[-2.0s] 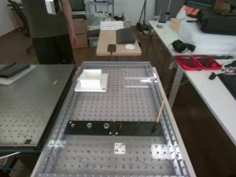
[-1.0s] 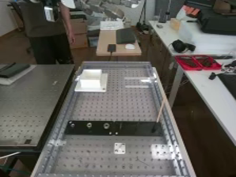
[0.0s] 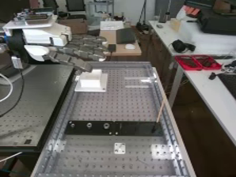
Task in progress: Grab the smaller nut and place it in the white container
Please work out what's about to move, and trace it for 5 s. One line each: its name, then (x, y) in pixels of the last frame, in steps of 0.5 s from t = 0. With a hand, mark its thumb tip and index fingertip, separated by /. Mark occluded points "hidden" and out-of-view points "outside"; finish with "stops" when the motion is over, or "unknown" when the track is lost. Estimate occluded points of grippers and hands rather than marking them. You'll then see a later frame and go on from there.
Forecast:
five-fingered robot hand: (79, 52)/(103, 39) (72, 76)/(99, 63) (69, 93)/(84, 79) (67, 107)/(81, 97) (67, 115)/(79, 107) (69, 121)/(79, 116) (70, 125)/(78, 120) (70, 125)/(77, 122) stops
bare human hand: outside (39, 23)/(37, 27) (36, 24)/(33, 28) (35, 24)/(33, 28) stops
gloved human hand: outside (15, 6)/(23, 7) (22, 15)/(29, 15) (22, 21)/(30, 21) (23, 26)/(30, 26) (22, 29)/(29, 29) (22, 31)/(28, 31) stops

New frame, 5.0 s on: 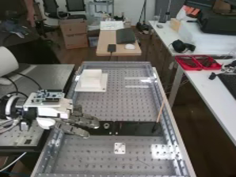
gloved human hand: (23, 32)/(29, 33) (24, 33)/(30, 34) (25, 34)/(31, 35) (25, 35)/(31, 36) (25, 35)/(31, 36) (25, 35)/(31, 36) (26, 35)/(31, 36) stops

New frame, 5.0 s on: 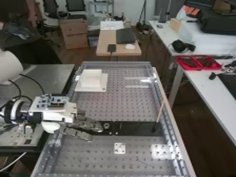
bare human hand: (37, 23)/(35, 27) (37, 23)/(36, 27) (37, 23)/(36, 27) (37, 23)/(36, 27) (38, 23)/(36, 27) (31, 24)/(29, 29) (25, 25)/(23, 29) stops
gloved human hand: (27, 34)/(32, 35) (27, 34)/(32, 35) (27, 33)/(32, 34) (25, 33)/(31, 33) (23, 32)/(28, 33) (19, 33)/(24, 34) (20, 34)/(26, 35) (23, 35)/(29, 35) (24, 36)/(30, 36) (24, 36)/(30, 36) (24, 37)/(30, 38)

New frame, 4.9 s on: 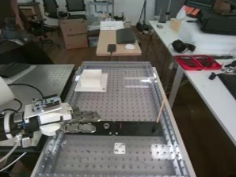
small metal nut: hidden hidden hidden hidden hidden hidden hidden hidden hidden (69, 118) (74, 105)
five-fingered robot hand: (70, 128)/(75, 125) (70, 128)/(75, 125) (70, 128)/(75, 125) (70, 128)/(75, 125) (70, 128)/(75, 125) (70, 128)/(75, 125) (70, 128)/(75, 125) (71, 127)/(75, 125) (70, 125)/(74, 122) (68, 121)/(72, 118) (71, 106)/(76, 103)
gloved human hand: (24, 37)/(30, 38) (24, 37)/(30, 38) (25, 38)/(30, 38) (25, 38)/(30, 39) (25, 39)/(30, 39) (25, 39)/(30, 39) (25, 39)/(30, 39) (25, 39)/(30, 39) (24, 35)/(29, 35) (23, 28)/(28, 28) outside

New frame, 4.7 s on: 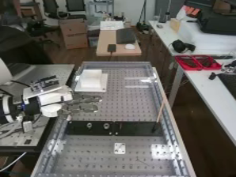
small metal nut: (69, 118) (77, 96) (85, 75) (89, 68) (90, 70) (90, 74) (91, 76) stops
five-fingered robot hand: (67, 119)/(71, 116) (75, 98)/(79, 95) (83, 76)/(87, 73) (86, 69)/(90, 66) (88, 71)/(92, 68) (88, 72)/(94, 70) (88, 73)/(96, 71) (98, 63)/(111, 58) (118, 47)/(135, 40) (136, 40)/(158, 42) (142, 39)/(169, 45)
gloved human hand: (22, 26)/(27, 26) outside outside outside (52, 16)/(58, 16) outside outside outside outside outside outside

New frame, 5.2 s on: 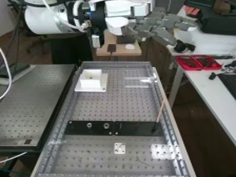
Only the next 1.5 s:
five-fingered robot hand: (144, 39)/(171, 46) (142, 40)/(168, 47) (140, 41)/(165, 49) (138, 41)/(162, 50)

